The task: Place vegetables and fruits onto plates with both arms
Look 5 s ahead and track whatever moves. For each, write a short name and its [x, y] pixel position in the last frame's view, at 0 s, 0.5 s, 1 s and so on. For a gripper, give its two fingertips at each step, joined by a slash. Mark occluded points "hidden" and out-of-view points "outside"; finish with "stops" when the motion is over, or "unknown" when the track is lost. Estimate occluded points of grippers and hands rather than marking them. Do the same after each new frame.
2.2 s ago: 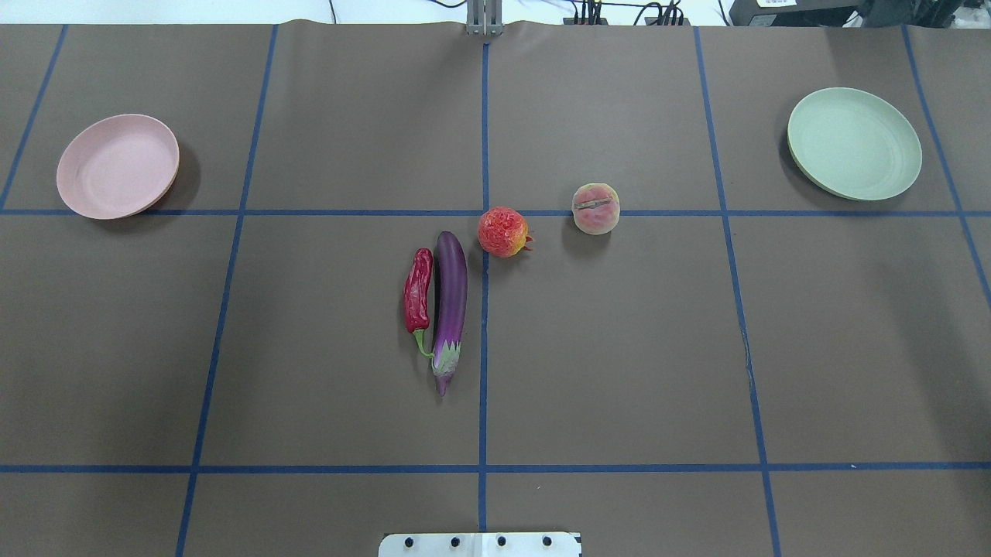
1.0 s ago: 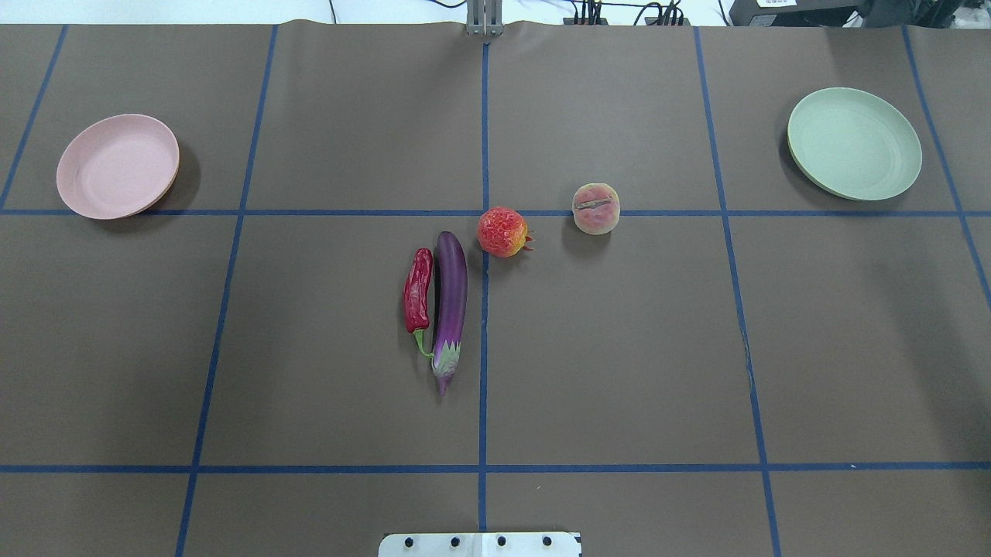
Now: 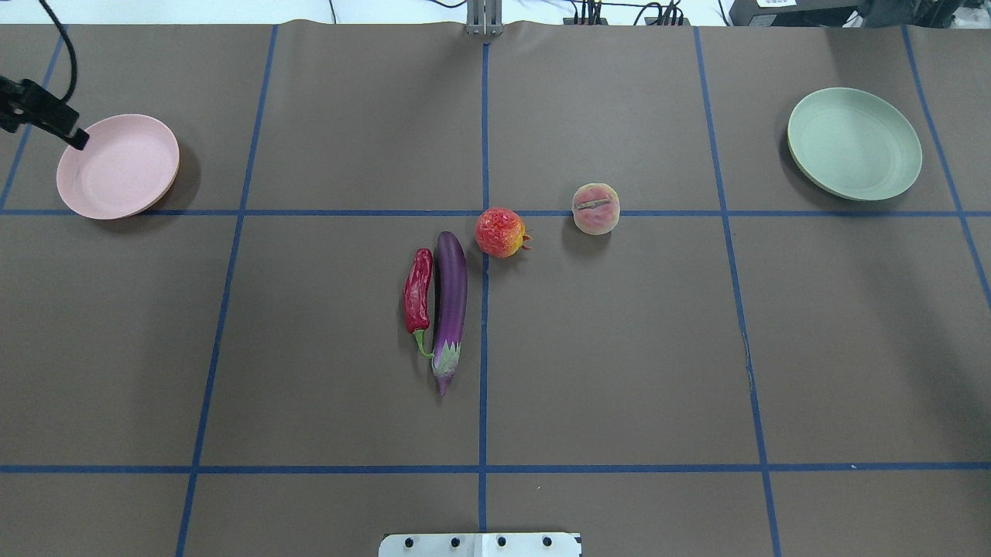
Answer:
red chili pepper: [418, 297] [418, 297] [418, 297] [418, 297] [418, 297] [418, 297] [417, 296] [413, 286] [405, 271] [363, 207] [306, 157]
robot's left gripper: [32, 134]/[92, 149] [195, 183]/[258, 187] [318, 236]/[379, 231] [363, 262]/[418, 256] [382, 276]/[426, 272] [390, 288]/[431, 285] [396, 299]/[431, 297] [403, 306]/[431, 305] [396, 281]/[416, 278] [354, 218]/[374, 214] [295, 169]/[315, 165]
robot's right gripper: outside outside [987, 192]/outside [980, 180]/outside [978, 177]/outside [978, 176]/outside [977, 175]/outside [973, 170]/outside [951, 145]/outside [855, 123]/[910, 117] [717, 135]/[777, 131]

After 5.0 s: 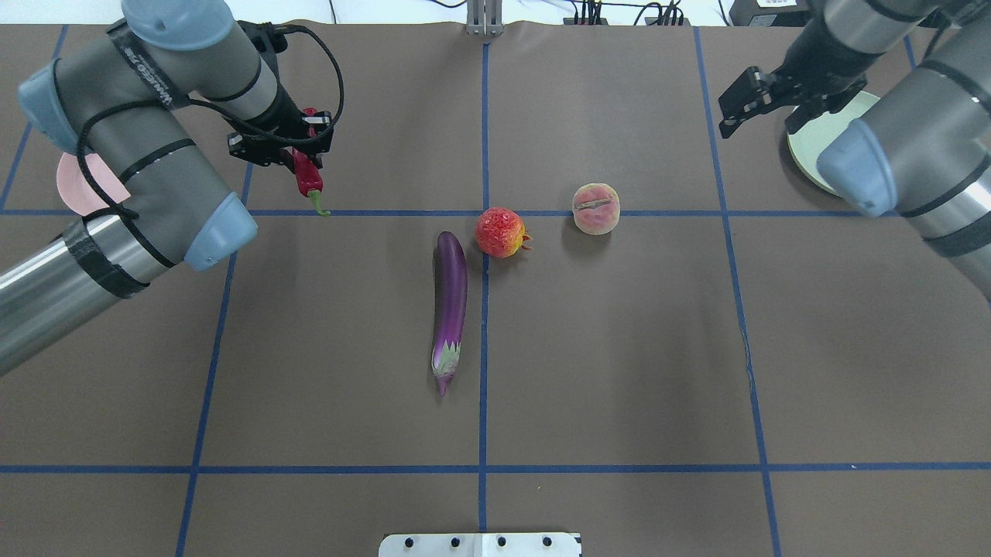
red chili pepper: [308, 158] [224, 122] [188, 106] [180, 98] [166, 88] [126, 68] [92, 72] [59, 80] [35, 102] [49, 136] [85, 160]
pink peach: [595, 209] [595, 209] [595, 209] [595, 209] [595, 209] [595, 209] [591, 189] [587, 166] [594, 126] [635, 61] [678, 17]
robot's left gripper: [298, 170]/[318, 166] [214, 128]/[236, 125] [182, 114]/[205, 112] [175, 107]/[197, 105] [161, 100]/[184, 97] [117, 81]/[140, 80] [93, 70]/[117, 70] [62, 77]/[86, 78] [16, 116]/[39, 120] [31, 146]/[52, 149] [74, 177]/[94, 180]
robot's right gripper: [720, 134]/[781, 130] [621, 153]/[678, 150] [577, 173]/[632, 170] [570, 192]/[624, 186] [572, 202]/[625, 195] [570, 212]/[623, 204] [572, 219]/[617, 213] [565, 192]/[609, 186] [567, 139]/[614, 134] [604, 69]/[655, 66] [683, 13]/[736, 8]

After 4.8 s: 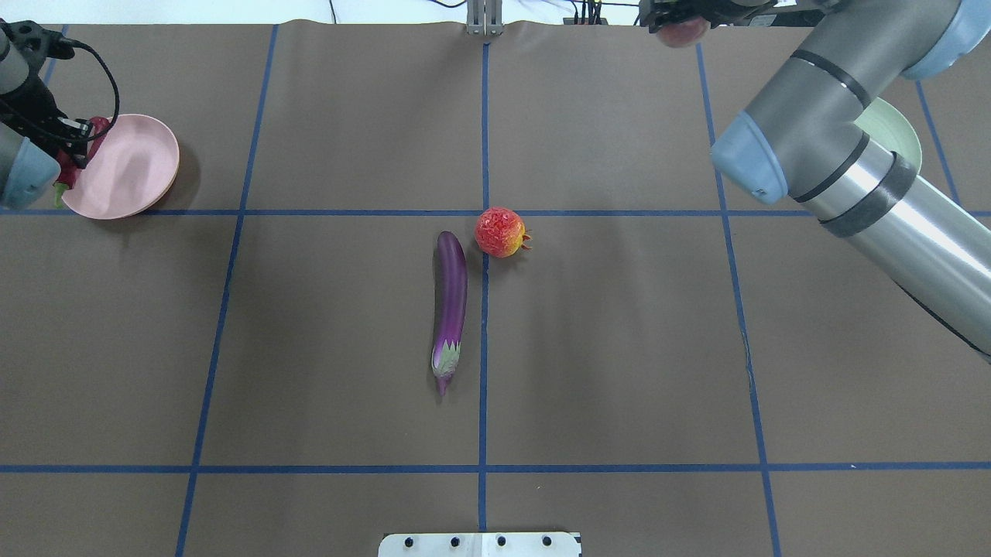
red chili pepper: [81, 155] [92, 169] [96, 175] [96, 175] [96, 175] hidden hidden hidden [96, 175] stops
pink peach: [678, 17] hidden hidden hidden [852, 54] [841, 97] [831, 133] [825, 136] stops
robot's left gripper: [63, 166]/[84, 169] [71, 183]/[106, 189] [41, 136]/[100, 145] [32, 60]/[100, 67] [72, 15]/[147, 13] [161, 47]/[233, 35] [275, 124]/[346, 115] [332, 188]/[402, 181] [397, 256]/[464, 252] [427, 282]/[487, 281] [428, 292]/[482, 291]
robot's right gripper: [651, 29]/[704, 25] outside outside [827, 9]/outside [828, 75]/[876, 64] [812, 127]/[856, 121] [805, 145]/[849, 140] [803, 131]/[856, 129] [822, 77]/[878, 83] [829, 36]/[889, 47] [825, 15]/[887, 29]

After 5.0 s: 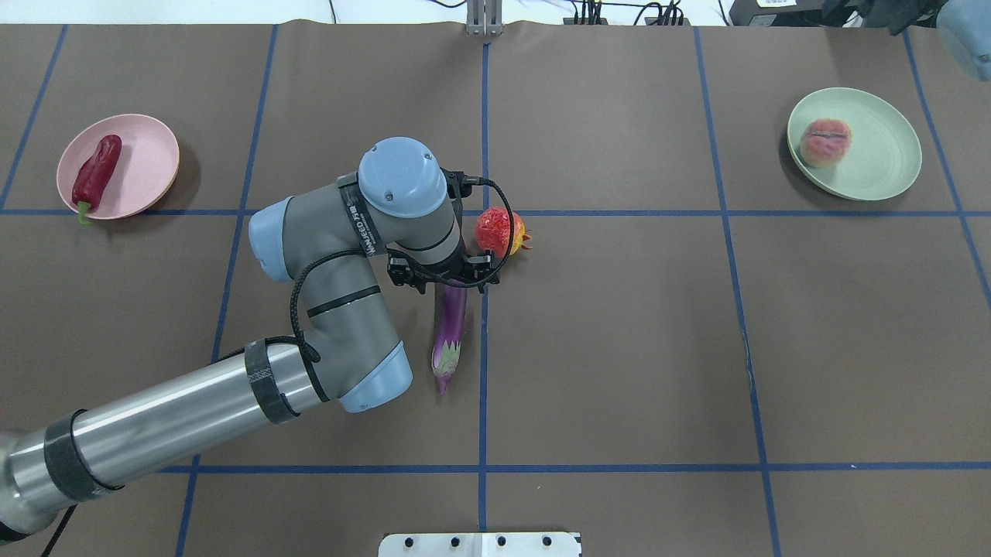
purple eggplant: [449, 308] [452, 310] [440, 279] [395, 222] [322, 153] [221, 98] [131, 57] [75, 34] [50, 42] [40, 56] [44, 68]
robot's left gripper: [428, 291]/[482, 291] [439, 306]/[477, 307] [444, 290]/[465, 289] [394, 222]/[417, 220] [326, 157]/[350, 158] [222, 96]/[247, 100] [135, 55]/[160, 61] [79, 29]/[105, 36] [54, 31]/[79, 38] [45, 59]/[69, 67] [47, 74]/[70, 81]
robot's right gripper: [826, 16]/[887, 30] [819, 6]/[887, 22] [783, 22]/[851, 38] [663, 71]/[732, 89] [552, 113]/[619, 128] [497, 141]/[560, 154] [485, 181]/[544, 188] [478, 202]/[536, 208] [478, 211]/[534, 215] [479, 217]/[535, 221] [480, 225]/[535, 228]

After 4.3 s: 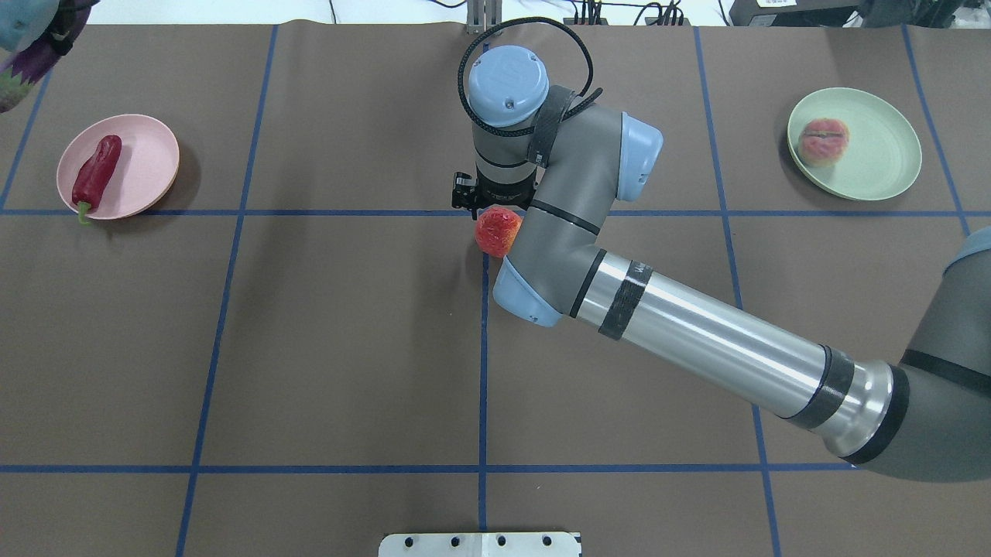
purple eggplant: [39, 51] [43, 63] [47, 76] [52, 87] [61, 94] [70, 100] [95, 127] [112, 158] [115, 168] [128, 175] [124, 176]
red pomegranate: [502, 232] [502, 232] [502, 232] [501, 228] [498, 212] [495, 197] [502, 161] [554, 88] [623, 35] [714, 3] hidden
robot's left gripper: [45, 47]/[69, 55] [47, 69]/[70, 76] [51, 80]/[73, 87] [58, 86]/[81, 93] [63, 90]/[86, 98] [64, 97]/[86, 104] [96, 127]/[117, 133] [115, 163]/[135, 170] [111, 170]/[132, 177] [87, 152]/[138, 171] [84, 137]/[139, 158]
robot's right gripper: [479, 215]/[535, 219] [480, 222]/[535, 226] [479, 228]/[535, 231] [479, 233]/[534, 235] [480, 232]/[531, 235] [477, 213]/[521, 218] [476, 159]/[524, 168] [527, 81]/[578, 97] [594, 23]/[645, 41] outside/[752, 1] outside

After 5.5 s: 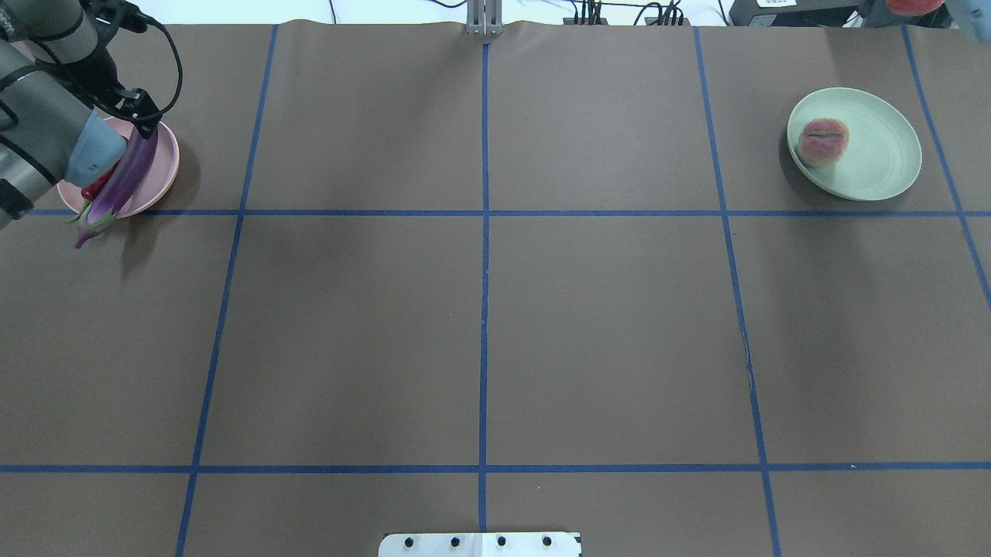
red pomegranate: [914, 2] [912, 83] [889, 129] [887, 134] [891, 152] [893, 165] stops
robot's left gripper: [96, 119]/[151, 140] [112, 99]/[168, 121] [118, 87]/[176, 109] [106, 51]/[171, 75] [62, 13]/[137, 36] outside/[74, 64] outside outside outside outside outside
robot's right gripper: outside [896, 92]/[942, 83] [873, 138]/[915, 127] [874, 142]/[915, 131] [876, 130]/[928, 119] [904, 92]/[960, 87] [973, 101]/outside outside outside outside outside

